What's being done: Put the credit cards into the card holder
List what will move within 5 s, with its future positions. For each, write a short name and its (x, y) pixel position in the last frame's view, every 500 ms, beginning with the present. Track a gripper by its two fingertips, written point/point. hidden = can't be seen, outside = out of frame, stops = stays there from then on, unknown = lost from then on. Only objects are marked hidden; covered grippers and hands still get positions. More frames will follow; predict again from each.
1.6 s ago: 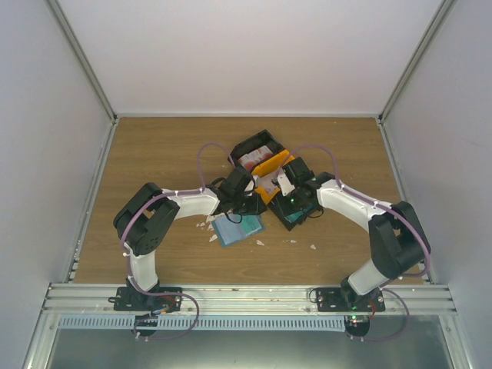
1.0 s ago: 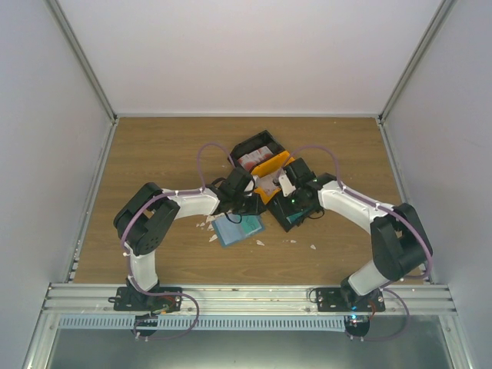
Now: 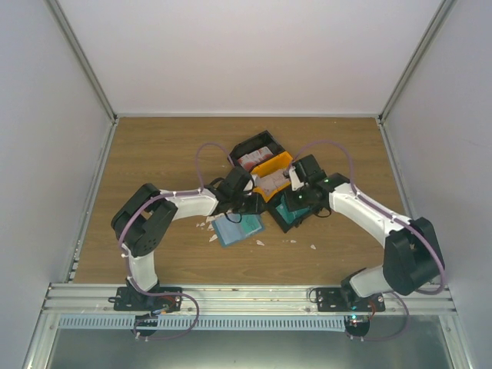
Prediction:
teal credit card: (291, 207) (293, 194) (296, 187) (298, 189) (300, 193) (296, 193) (290, 193) (281, 189) (277, 190) (266, 201) (248, 215)
robot's left gripper: (260, 208)/(268, 207) (274, 194)/(286, 193) (286, 196)/(290, 195) (290, 197)/(293, 196) (291, 198)/(291, 198) (290, 197)/(290, 197) (283, 194)/(284, 194) (272, 193)/(272, 193) (269, 193)/(269, 193) (238, 208)/(248, 205) (213, 230)/(222, 227)
robot's right gripper: (288, 201)/(289, 201) (298, 183)/(299, 183) (300, 184)/(301, 184) (302, 186)/(302, 186) (303, 189)/(306, 189) (301, 188)/(308, 191) (298, 185)/(311, 186) (284, 191)/(292, 191) (281, 189)/(282, 189) (270, 200)/(271, 200) (250, 215)/(251, 215)

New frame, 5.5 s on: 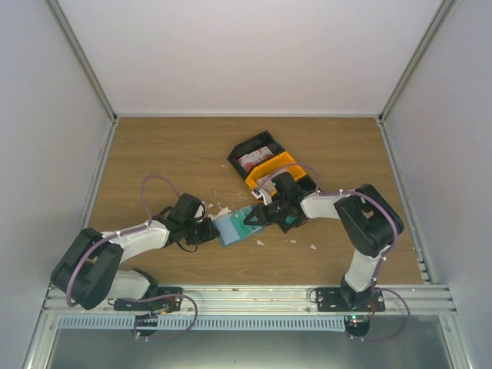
teal credit card: (241, 222) (242, 219) (244, 218) (244, 220) (242, 223) (239, 224) (236, 226) stops
robot's right gripper: (244, 222)/(245, 222) (245, 218)/(245, 218) (247, 217)/(247, 217) (245, 219)/(245, 219) (247, 223)/(248, 223) (242, 223)/(243, 223) (240, 226)/(243, 226) (235, 228)/(238, 228) (243, 216)/(255, 213) (247, 218)/(263, 215) (251, 216)/(268, 214)

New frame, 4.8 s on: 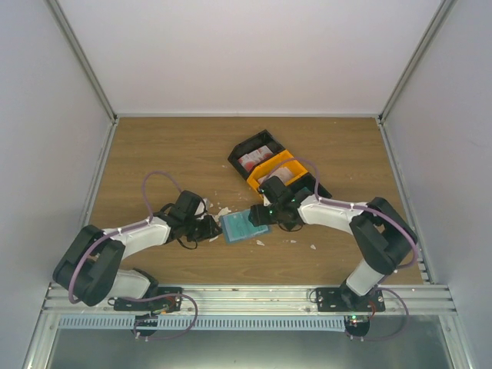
blue card holder: (244, 225) (244, 225) (243, 226) (241, 227) (237, 226) (235, 225) (234, 225) (234, 226) (235, 226) (237, 225) (241, 218)
robot's left gripper: (215, 233)/(221, 231) (215, 233)/(222, 231) (218, 232)/(224, 230) (218, 232)/(223, 230) (220, 230)/(224, 229) (221, 230)/(225, 228) (211, 225)/(217, 223) (222, 211)/(232, 208) (225, 217)/(231, 216) (225, 218)/(231, 216) (221, 226)/(228, 224)
robot's right gripper: (249, 218)/(266, 216) (253, 216)/(271, 214) (249, 220)/(266, 218) (250, 218)/(263, 219) (241, 213)/(250, 214) (230, 220)/(238, 221) (229, 219)/(235, 220) (231, 221)/(238, 220) (224, 230)/(231, 228) (227, 233)/(234, 231) (240, 220)/(249, 217)

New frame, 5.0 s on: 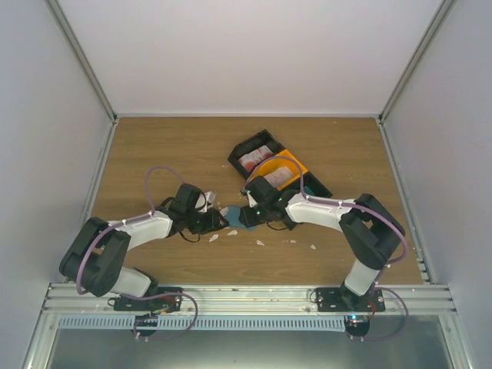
robot's left gripper: (220, 226)/(228, 223) (226, 204)/(236, 202) (231, 207)/(239, 207) (227, 218)/(234, 218) (225, 217)/(233, 216) (222, 215)/(232, 214) (221, 209)/(233, 209) (223, 213)/(230, 213) (227, 213)/(228, 213) (233, 214)/(233, 214) (238, 216)/(238, 216)
robot's right gripper: (240, 220)/(249, 217) (241, 224)/(251, 220) (247, 225)/(256, 223) (253, 215)/(262, 213) (253, 220)/(262, 218) (240, 215)/(250, 212) (232, 213)/(242, 209) (231, 211)/(240, 208) (237, 205)/(247, 202) (244, 220)/(253, 214) (244, 210)/(254, 204)

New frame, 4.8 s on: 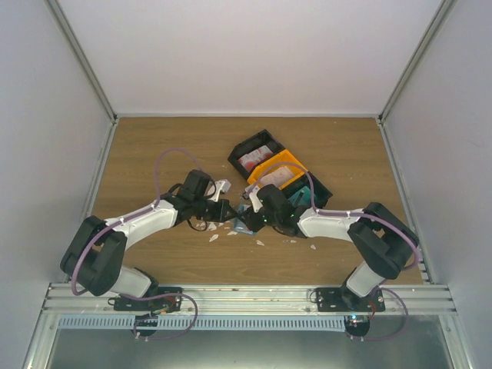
blue card holder: (245, 219) (248, 218) (248, 218) (249, 218) (249, 218) (247, 218) (246, 217) (247, 217) (248, 217) (248, 215) (248, 206)
robot's left gripper: (236, 215)/(236, 215) (240, 217)/(241, 217) (248, 220)/(251, 221) (250, 226)/(257, 226) (251, 227)/(255, 227) (245, 224)/(252, 224) (234, 220)/(244, 218) (235, 220)/(244, 219) (234, 220)/(245, 218) (241, 220)/(246, 218) (242, 208)/(244, 208)
robot's right gripper: (239, 216)/(249, 209) (250, 205)/(261, 201) (253, 205)/(264, 201) (262, 205)/(273, 203) (260, 210)/(267, 209) (258, 217)/(264, 216) (259, 218)/(267, 218) (254, 213)/(262, 212) (254, 217)/(260, 217) (254, 217)/(259, 217) (254, 207)/(264, 206)

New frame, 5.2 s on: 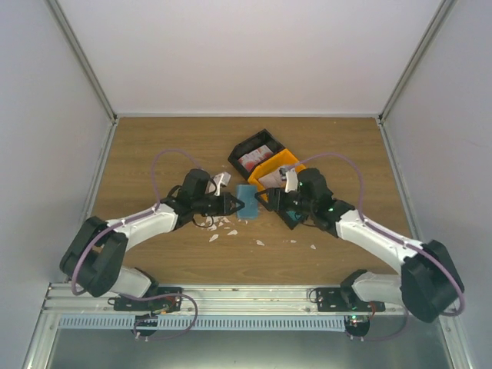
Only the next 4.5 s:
blue card holder: (247, 201) (252, 193) (254, 183) (249, 178) (240, 165) (235, 172) (231, 181) (228, 191) (224, 201) (228, 213)
robot's left gripper: (242, 205)/(243, 205) (246, 196)/(247, 196) (248, 188)/(249, 188) (241, 185)/(248, 184) (212, 164)/(231, 166) (217, 171)/(235, 166) (219, 179)/(226, 167) (221, 175)/(222, 172) (214, 193)/(216, 192) (224, 219)/(226, 218)
robot's right gripper: (256, 195)/(267, 194) (259, 196)/(271, 194) (259, 196)/(265, 195) (255, 188)/(257, 186) (251, 175)/(253, 169) (247, 178)/(248, 172) (240, 176)/(241, 170) (235, 179)/(238, 165) (241, 206)/(250, 180) (247, 202)/(265, 198)

